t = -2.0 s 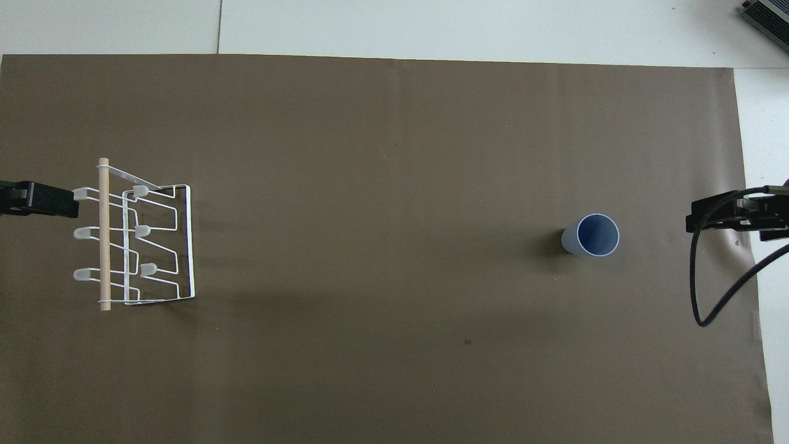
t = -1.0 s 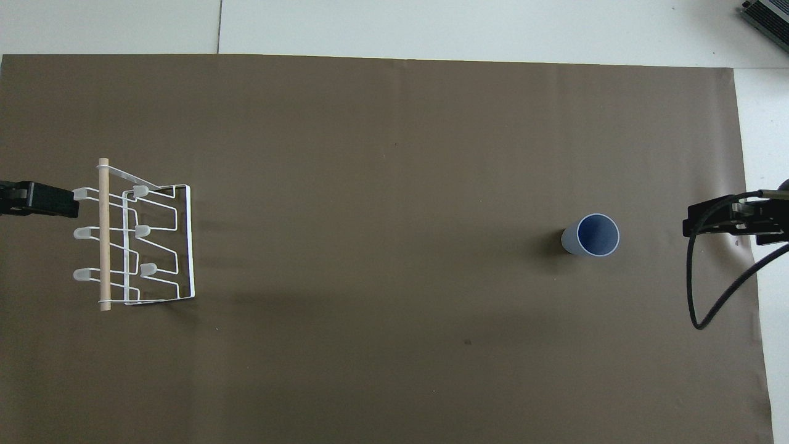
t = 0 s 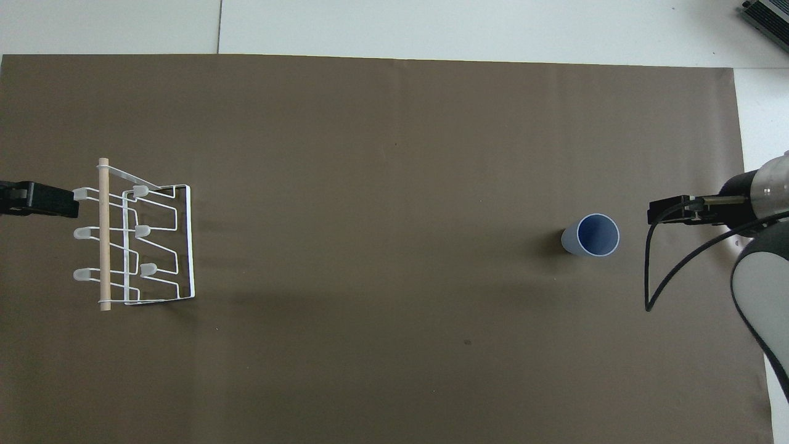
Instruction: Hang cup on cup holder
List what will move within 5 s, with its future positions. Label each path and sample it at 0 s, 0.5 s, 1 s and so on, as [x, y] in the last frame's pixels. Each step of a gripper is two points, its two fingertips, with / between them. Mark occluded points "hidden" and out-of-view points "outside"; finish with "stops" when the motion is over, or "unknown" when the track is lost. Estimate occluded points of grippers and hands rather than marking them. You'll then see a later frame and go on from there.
blue plastic cup: [590, 236] [590, 236] [590, 236] [590, 235] [577, 220] [525, 196] [457, 204] [418, 204] [387, 208] [374, 208] [378, 204]
robot's left gripper: [69, 208]/outside [69, 208]/outside [71, 208]/outside [72, 208]/outside [72, 208]/[0, 206] [70, 207]/outside [136, 193]/[83, 206] [181, 197]/[150, 233] [268, 193]/[254, 247] [325, 196]/[324, 252] [326, 190]/[336, 248]
robot's right gripper: [716, 218]/[656, 216] [661, 222]/[613, 228] [645, 228]/[602, 236] [620, 233]/[607, 235] [605, 220]/[603, 220] [553, 199]/[552, 199] [477, 212]/[476, 212] [437, 217]/[437, 216] [393, 223]/[393, 221] stops

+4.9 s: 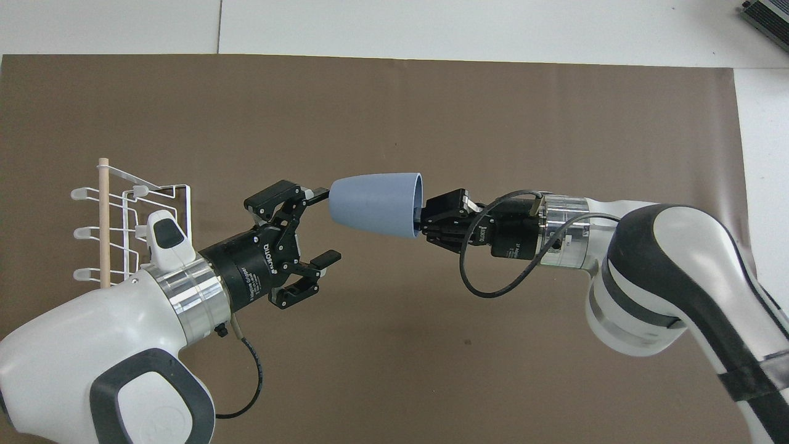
blue plastic cup: [378, 203] [372, 210] [372, 210] [369, 211] [367, 213] [370, 215] [373, 218] [374, 220] [324, 205] [242, 188] [144, 161]
robot's left gripper: [326, 191]/[336, 249] [277, 147]/[304, 211] [295, 162]/[317, 224] [316, 180]/[334, 240] [331, 186]/[347, 245] [335, 188]/[348, 236] [337, 189]/[349, 232] [347, 196]/[357, 238] [308, 177]/[304, 218] [231, 149]/[208, 183] [124, 122]/[90, 152]
robot's right gripper: [396, 219]/[395, 218] [391, 224]/[391, 223] [389, 224]/[389, 223] [386, 226]/[386, 225] [386, 227]/[386, 225] [387, 228]/[387, 227] [389, 229]/[389, 227] [394, 232]/[388, 216] [434, 241]/[413, 221] [511, 221]/[472, 210] [602, 197]/[549, 194]

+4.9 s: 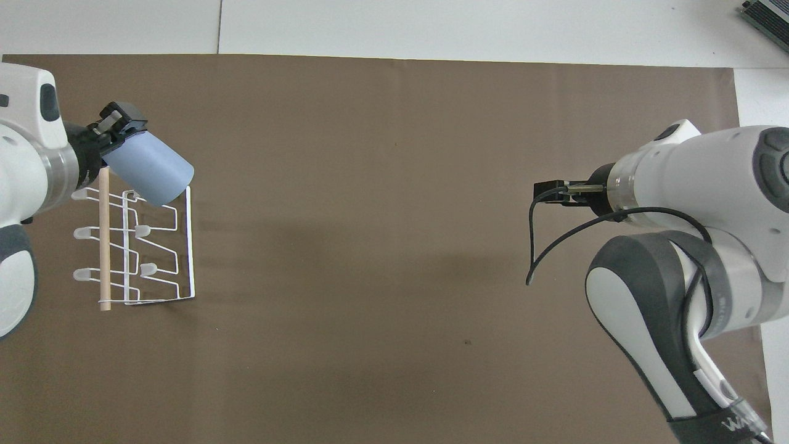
blue plastic cup: [149, 165] [105, 131] [121, 137] [112, 147] [111, 158] [115, 165] [120, 172] [124, 179] [141, 193] [151, 194] [154, 194]
robot's left gripper: [139, 125]/[105, 156] [85, 86]/[48, 116] [107, 100]/[71, 126] [102, 113]/[65, 136] [102, 126]/[66, 148] [109, 134]/[72, 154] [111, 139]/[71, 155] [118, 148]/[78, 163] [121, 144]/[73, 162] [123, 142]/[66, 163] [119, 137]/[68, 167]
robot's right gripper: [592, 200]/[540, 196] [674, 196]/[611, 189] [731, 206]/[663, 195] [763, 220]/[691, 216] [752, 222]/[680, 214] stops

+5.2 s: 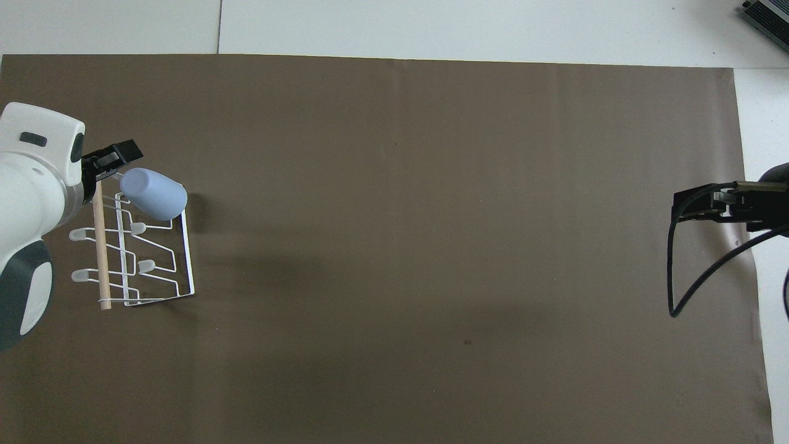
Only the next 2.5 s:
robot's left gripper: [126, 153]/[68, 179] [112, 185]/[45, 200] [114, 210]/[40, 217] [136, 226]/[61, 229] [120, 253]/[43, 258] [109, 257]/[31, 264]

